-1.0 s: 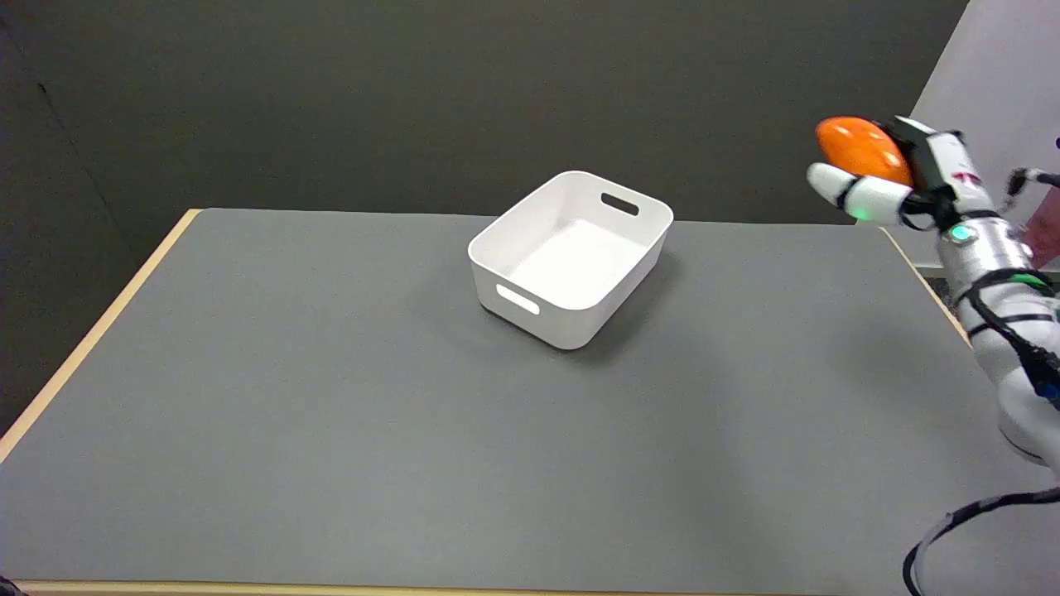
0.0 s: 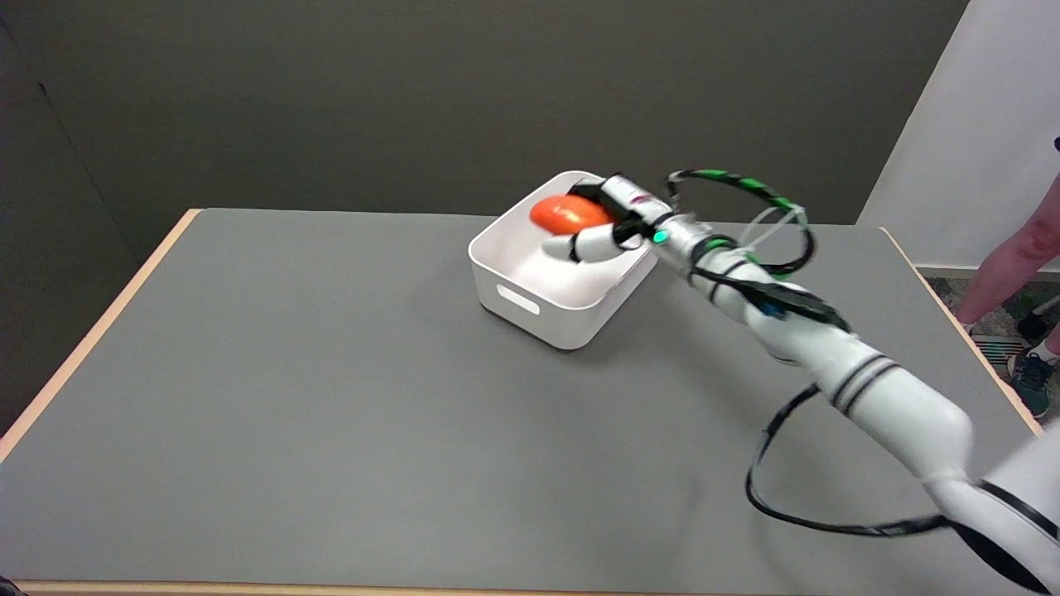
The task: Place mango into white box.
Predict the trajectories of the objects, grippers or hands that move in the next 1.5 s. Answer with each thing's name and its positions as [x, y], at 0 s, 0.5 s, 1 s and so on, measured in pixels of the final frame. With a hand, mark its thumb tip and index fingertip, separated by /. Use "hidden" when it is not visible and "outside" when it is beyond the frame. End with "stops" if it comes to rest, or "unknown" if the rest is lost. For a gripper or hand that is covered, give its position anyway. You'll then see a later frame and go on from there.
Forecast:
orange mango: [571, 217] [543, 237] [532, 260] [530, 260]
white five-fingered robot hand: [547, 247]/[573, 189] [522, 268]/[544, 211] [509, 248]/[528, 173] [518, 228]/[547, 144]

